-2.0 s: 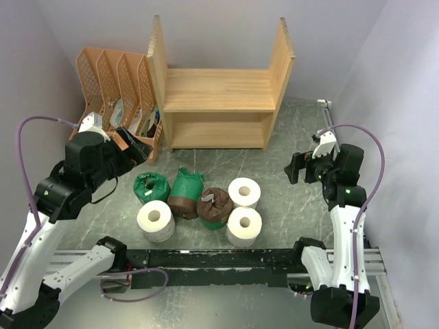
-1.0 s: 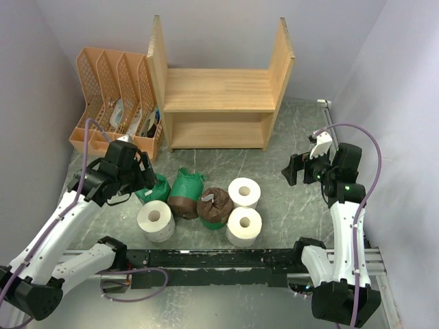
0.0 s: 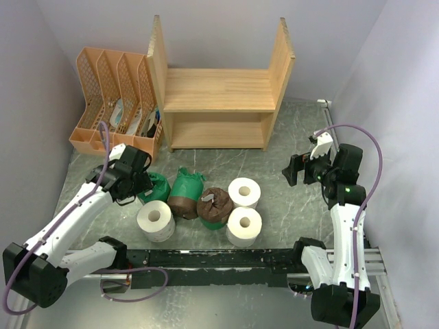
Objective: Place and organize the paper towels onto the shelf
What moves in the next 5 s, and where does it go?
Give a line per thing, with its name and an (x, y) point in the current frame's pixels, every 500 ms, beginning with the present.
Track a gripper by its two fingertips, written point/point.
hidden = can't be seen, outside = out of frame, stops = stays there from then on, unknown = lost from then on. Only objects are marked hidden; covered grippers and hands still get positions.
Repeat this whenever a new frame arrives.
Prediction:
green-wrapped paper roll: (152, 189) (152, 189) (155, 183) (167, 153) (188, 115) (203, 108) (196, 100) (194, 90) (191, 85) (185, 85) (183, 83)
robot's left gripper: (127, 194)/(145, 185) (132, 193)/(145, 186) (137, 189)/(143, 187) (146, 148)/(152, 146) (169, 110)/(175, 109) (185, 102)/(192, 103) (181, 91)/(188, 92) (178, 80)/(185, 79) (170, 83)/(177, 82) (163, 80)/(188, 79) (164, 62)/(190, 64)

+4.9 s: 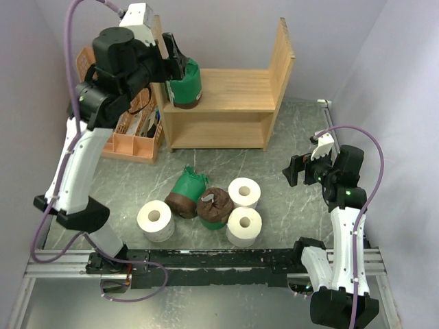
tan paper roll with brown and green wrapper: (215, 208) (215, 208) (215, 208) (215, 208) (215, 208) (217, 208) (220, 208) (221, 197) (228, 179) (234, 149) (212, 160)
robot's left gripper: (161, 60)/(188, 61) (181, 160)/(201, 166) (196, 199)/(214, 207) (189, 198)/(210, 202) (188, 203)/(209, 202) (199, 205)/(213, 205) (209, 204)/(210, 204) (215, 191)/(215, 191) (220, 164)/(220, 164) (230, 122)/(230, 122) (226, 105)/(226, 105)

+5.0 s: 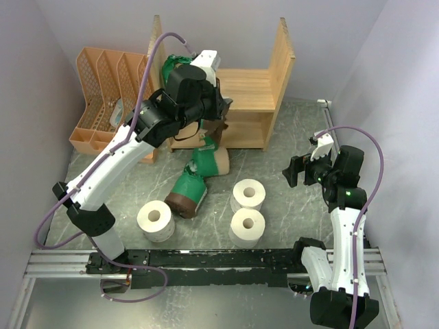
tan paper roll with brown and green wrapper: (210, 162) (204, 173) stops
robot's left gripper: (227, 106)/(227, 106) (229, 120)/(229, 120) (220, 151)/(220, 151) (209, 164)/(210, 164) (164, 145)/(167, 146) (134, 152)/(159, 151) (142, 127)/(168, 126) (197, 171)/(220, 182) (204, 171)/(225, 182) (206, 170)/(225, 181) (204, 169)/(221, 180)

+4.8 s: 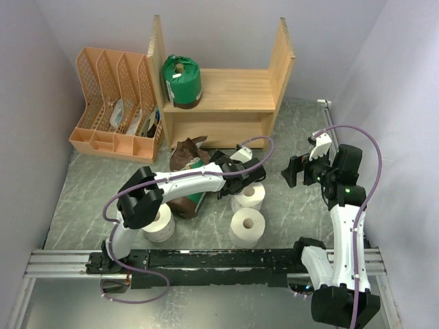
tan paper roll with brown and green wrapper: (204, 173) (204, 173) (203, 174) (203, 174) (213, 162) (227, 141) (231, 114) (227, 92) (226, 82) (227, 80) (228, 79)
robot's left gripper: (204, 170)/(223, 181) (203, 169)/(220, 180) (201, 172)/(214, 179) (199, 173)/(210, 179) (204, 174)/(206, 175) (222, 143)/(224, 144) (221, 118)/(223, 118) (215, 95)/(217, 95) (218, 91)/(220, 89) (212, 86)/(220, 80) (210, 77)/(227, 63)

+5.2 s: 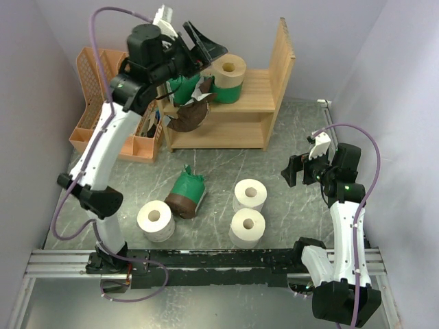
robot's left gripper: (210, 63)/(227, 51) (167, 111)/(187, 115) (158, 172)/(180, 179) (181, 163)/(202, 172) (183, 158)/(204, 166) (150, 166)/(174, 162) (138, 176)/(161, 169) (132, 179)/(155, 171) stops
robot's right gripper: (282, 172)/(304, 164) (282, 172)/(304, 165) (280, 172)/(302, 165) (279, 173)/(300, 163) (274, 178)/(291, 161) (262, 169)/(271, 149) (220, 177)/(221, 157) (204, 180)/(201, 163) (203, 204)/(196, 188) (197, 201)/(195, 193) (195, 199)/(195, 199)

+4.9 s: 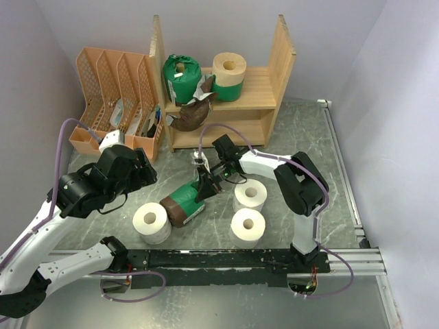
green-wrapped paper roll: (183, 204) (196, 151) (246, 116) (252, 102) (257, 88) (261, 80) stops
robot's left gripper: (130, 181)/(155, 173) (132, 181)/(156, 173) (138, 177)/(162, 171) (142, 175)/(166, 169) (140, 175)/(164, 169) (136, 176)/(161, 170) (136, 177)/(161, 171) (136, 177)/(161, 171) (137, 177)/(161, 171) (146, 156)/(169, 160) (154, 158)/(175, 170)
robot's right gripper: (195, 200)/(195, 200) (208, 155)/(208, 153) (255, 130)/(254, 128) (277, 111)/(276, 109) (264, 101)/(263, 100) (277, 86)/(276, 84) (273, 80)/(272, 79) (273, 84)/(269, 73) (282, 82)/(274, 53) (288, 100)/(306, 65) (276, 205)/(276, 176)

